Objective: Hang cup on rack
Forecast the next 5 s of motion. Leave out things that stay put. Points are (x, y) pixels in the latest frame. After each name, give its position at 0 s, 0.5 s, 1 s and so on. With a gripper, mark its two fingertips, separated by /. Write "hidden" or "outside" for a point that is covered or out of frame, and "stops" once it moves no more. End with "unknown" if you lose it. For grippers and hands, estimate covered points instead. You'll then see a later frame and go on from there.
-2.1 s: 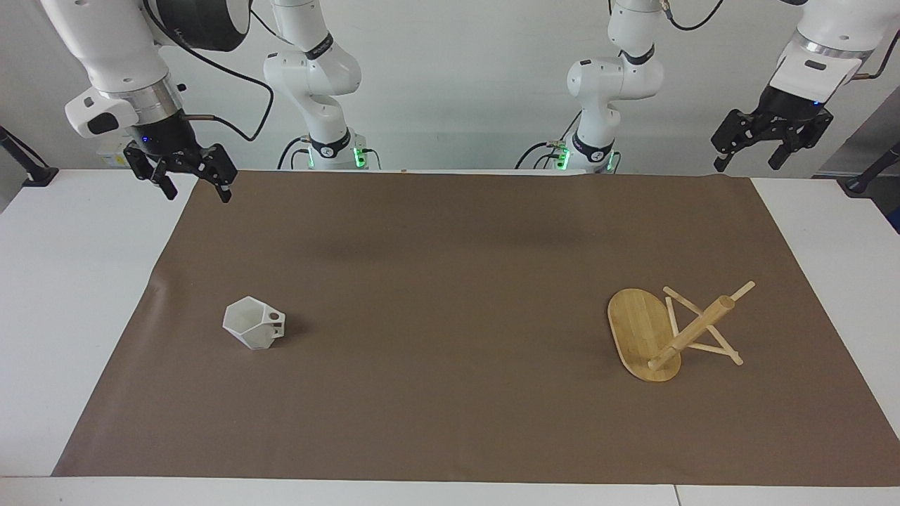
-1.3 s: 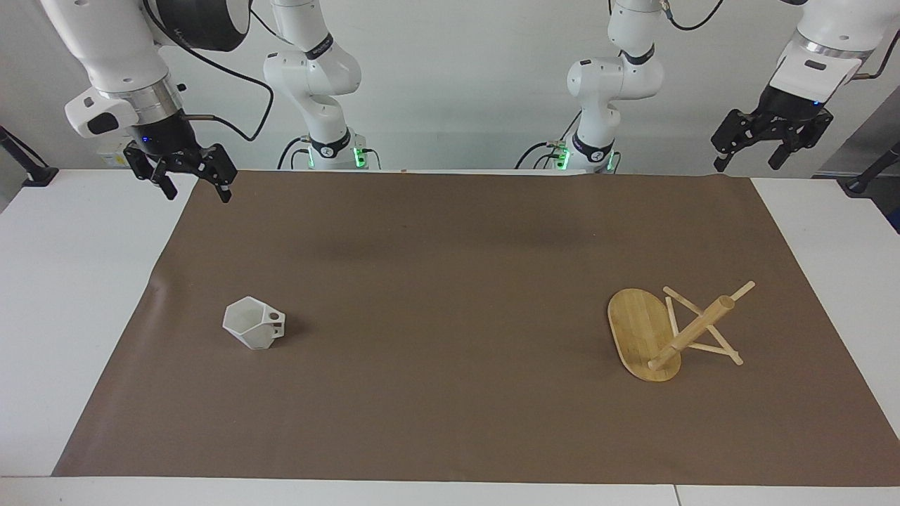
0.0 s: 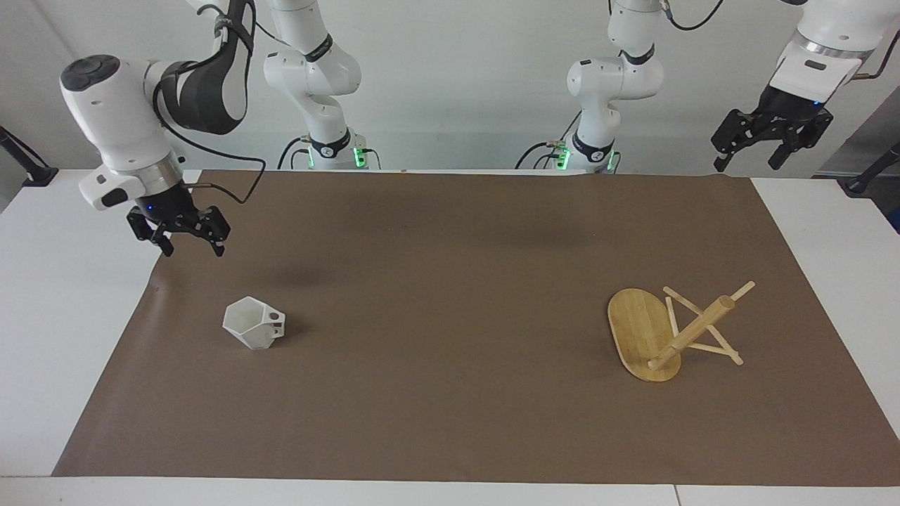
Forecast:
white hexagonal cup: (253, 323) (253, 323) (253, 323) (253, 323) (253, 323) (253, 323) (254, 323) (256, 325) (256, 325) (262, 321) (304, 311)
robot's right gripper: (171, 253)/(219, 253) (177, 296)/(224, 295) (188, 317)/(234, 315) (196, 325)/(241, 323) (203, 327)/(245, 325) (211, 330)/(243, 327) (221, 330)/(237, 329) (229, 330)/(232, 330) (229, 329)/(232, 329) (233, 325)/(236, 325) (269, 318)/(271, 317)

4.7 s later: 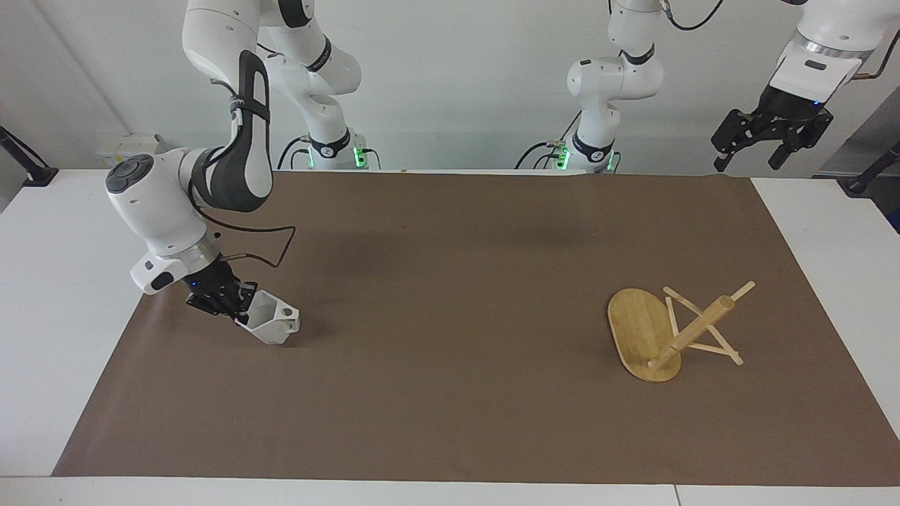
white hexagonal cup: (269, 318) (337, 305) (405, 285) (468, 260) (515, 232) (548, 215) (569, 210) (578, 208) (586, 204) (593, 201) (596, 200)
robot's left gripper: (722, 168)/(773, 165) (722, 168)/(773, 165) (722, 168)/(773, 165) (720, 167)/(771, 166) (706, 168)/(754, 166) (656, 171)/(697, 163) (647, 183)/(666, 164) (647, 217)/(644, 186) (649, 235)/(634, 196) (639, 235)/(623, 195) (628, 234)/(611, 193)
robot's right gripper: (243, 322)/(246, 322) (301, 313)/(303, 313) (386, 296)/(388, 295) (445, 271)/(447, 270) (488, 250)/(490, 248) (526, 233)/(528, 231) (539, 229)/(541, 227) (552, 225)/(554, 224) (557, 223)/(559, 221) (565, 219)/(567, 217) (569, 217)/(571, 215)

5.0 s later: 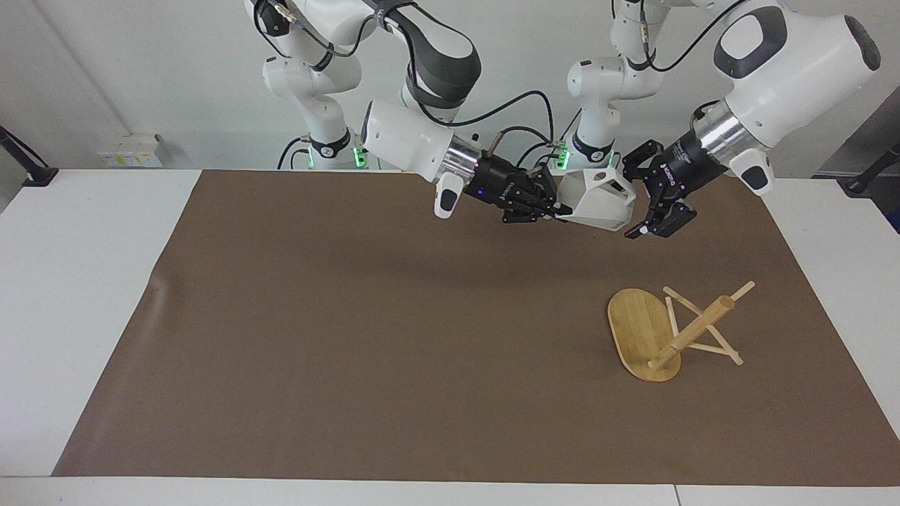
white hexagonal cup: (596, 200) (596, 200) (599, 198) (602, 197) (602, 197) (609, 201) (613, 212) (620, 236) (627, 251) (635, 263) (638, 274)
robot's left gripper: (630, 234)/(613, 193) (622, 231)/(608, 197) (622, 228)/(610, 198) (626, 226)/(613, 196) (627, 225)/(613, 195) (637, 229)/(620, 199) (642, 232)/(623, 202) (655, 255)/(628, 227) (658, 260)/(629, 234) (664, 269)/(633, 247) (667, 276)/(635, 257)
robot's right gripper: (569, 217)/(571, 215) (569, 217)/(571, 215) (571, 218)/(572, 216) (574, 217)/(576, 215) (574, 218)/(576, 216) (569, 223)/(580, 212) (552, 231)/(582, 200) (481, 283)/(518, 255) (365, 316)/(408, 291) (266, 286)/(314, 268) (218, 239)/(268, 229)

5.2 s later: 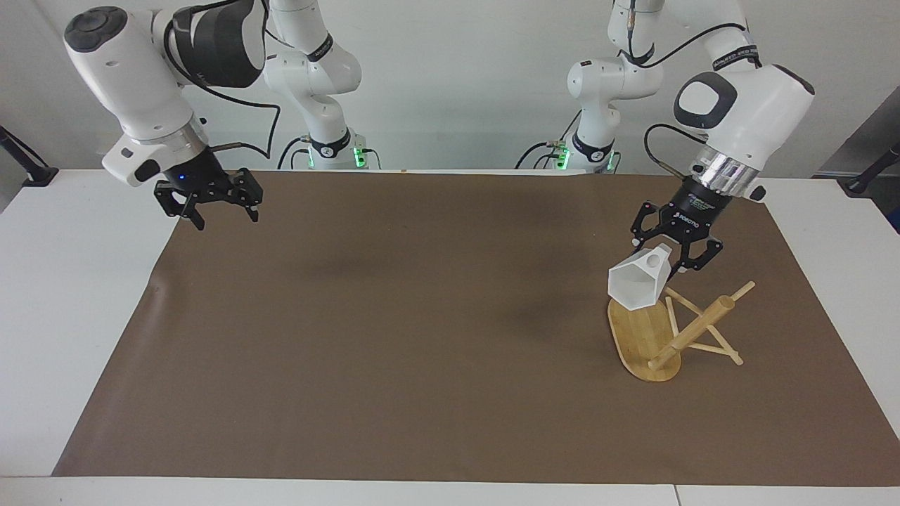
white hexagonal cup: (638, 277) (640, 294) (643, 304) (651, 312) (645, 315) (647, 315) (665, 317) (675, 320) stops
robot's left gripper: (666, 279)/(634, 260) (666, 292)/(633, 275) (666, 301)/(633, 285) (671, 308)/(638, 294) (663, 309)/(630, 295) (659, 309)/(627, 296) (675, 309)/(643, 299) (685, 309)/(655, 300) (691, 306)/(648, 292) (719, 275)/(670, 251) (708, 256)/(674, 225)
robot's right gripper: (205, 227)/(255, 219) (179, 198)/(229, 194) (180, 196)/(229, 193) (181, 193)/(228, 195) (182, 194)/(229, 195) (170, 192)/(220, 196) (170, 193)/(220, 197) (175, 193)/(224, 195) (167, 189)/(218, 192) stops

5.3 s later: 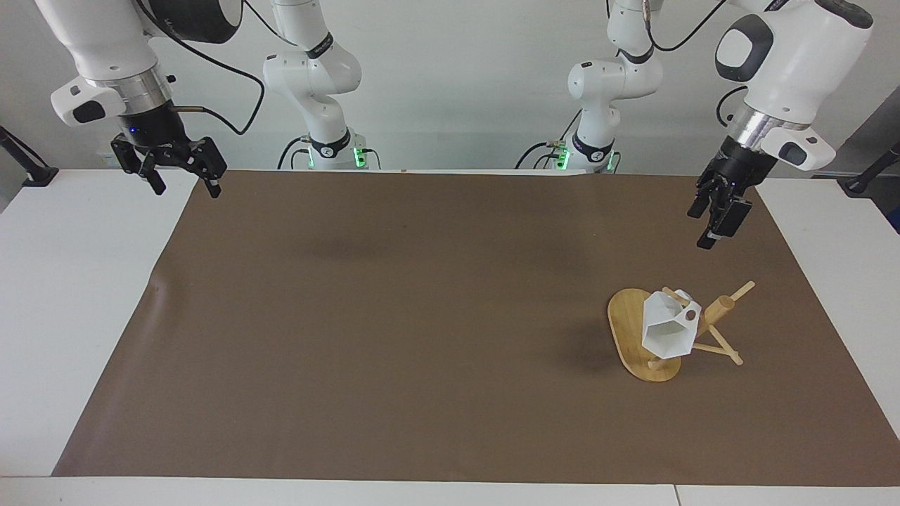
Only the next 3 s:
robot's left gripper: (705, 246)/(694, 218) (697, 230)/(717, 209) (697, 207)/(736, 198) (704, 192)/(749, 186) (705, 188)/(751, 184) (710, 188)/(756, 183) (715, 185)/(762, 179)

